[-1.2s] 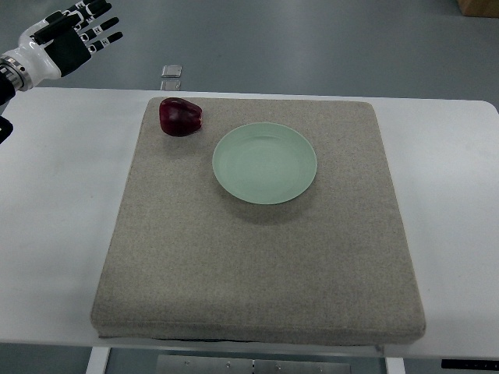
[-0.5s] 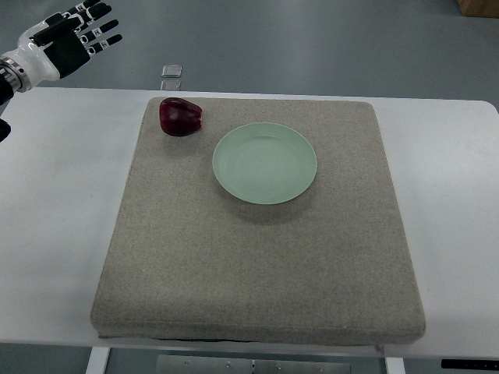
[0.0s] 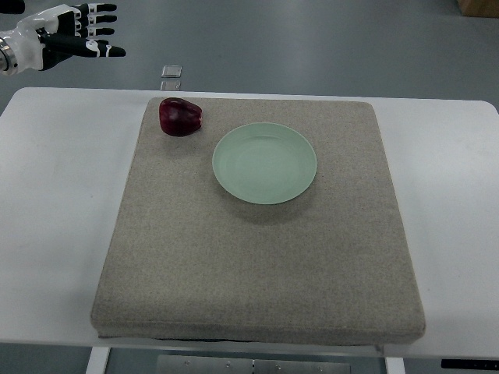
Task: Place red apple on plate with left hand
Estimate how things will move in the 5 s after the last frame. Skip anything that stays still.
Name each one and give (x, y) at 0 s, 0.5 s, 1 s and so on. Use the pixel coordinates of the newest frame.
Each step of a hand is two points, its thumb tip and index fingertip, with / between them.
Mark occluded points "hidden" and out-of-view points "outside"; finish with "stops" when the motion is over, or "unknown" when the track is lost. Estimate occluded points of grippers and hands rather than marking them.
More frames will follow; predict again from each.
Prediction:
dark red apple: (180, 117) (180, 117) (180, 117) (180, 117) (179, 114) (173, 100) (167, 87) (167, 63) (200, 63) (245, 112) (257, 140)
black and white robot hand: (125, 53)/(116, 7) (125, 101)/(138, 43) (147, 126)/(169, 71) (163, 134)/(183, 81) (172, 135)/(189, 85) (171, 120)/(185, 76) (169, 105)/(181, 68) (169, 83)/(185, 46) (198, 85)/(222, 46) (243, 132)/(265, 96) (255, 159)/(275, 125)

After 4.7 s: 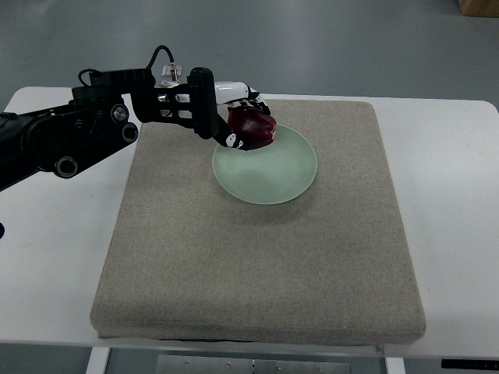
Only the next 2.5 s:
dark red apple: (251, 128) (260, 145) (258, 156) stops
black and white robot hand: (249, 147)/(270, 113) (258, 164)/(278, 130) (254, 174)/(275, 142) (253, 156)/(276, 101) (226, 91)/(227, 35) (207, 48)/(193, 8)

